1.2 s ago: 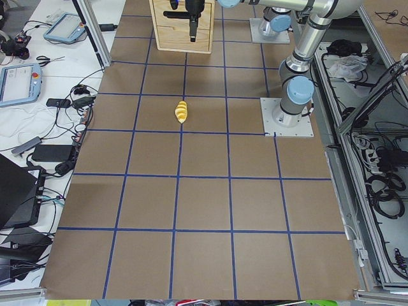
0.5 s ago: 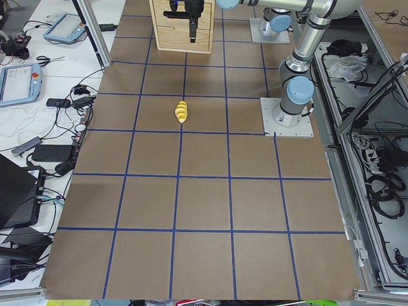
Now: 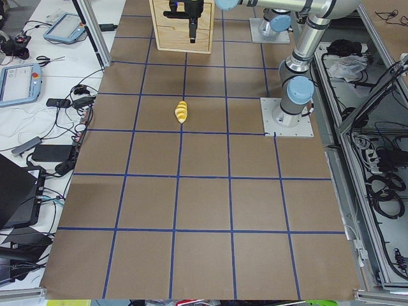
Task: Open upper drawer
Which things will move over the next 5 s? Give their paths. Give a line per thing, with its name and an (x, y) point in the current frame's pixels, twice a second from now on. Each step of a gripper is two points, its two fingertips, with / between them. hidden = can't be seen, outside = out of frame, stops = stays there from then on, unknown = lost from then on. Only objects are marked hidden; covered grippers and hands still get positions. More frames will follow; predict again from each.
wooden drawer with black handle: (182, 4) (182, 4) (182, 4) (182, 4) (182, 4) (182, 4) (182, 4) (182, 5) (182, 7) (182, 10) (181, 14)
robot gripper: (193, 43)/(193, 40) (187, 43)/(187, 41) (183, 42)/(183, 40) (180, 34)/(181, 32) (181, 32)/(182, 29) (183, 31)/(184, 28) (183, 32)/(184, 29) (183, 34)/(184, 31) (183, 36)/(183, 34) (182, 40)/(182, 37) (181, 44)/(181, 41)

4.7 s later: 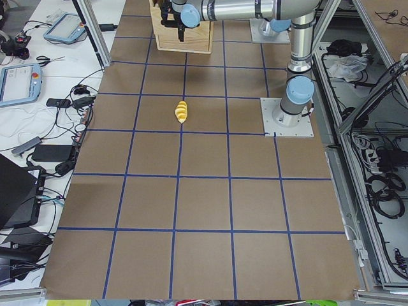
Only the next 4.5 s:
wooden drawer with black handle: (182, 11) (181, 16) (180, 20) stops
robot gripper: (181, 41)/(182, 39) (181, 46)/(181, 44) (180, 51)/(180, 48) (179, 54)/(179, 51) (179, 56)/(179, 53) (182, 54)/(182, 51) (187, 49)/(187, 46) stops

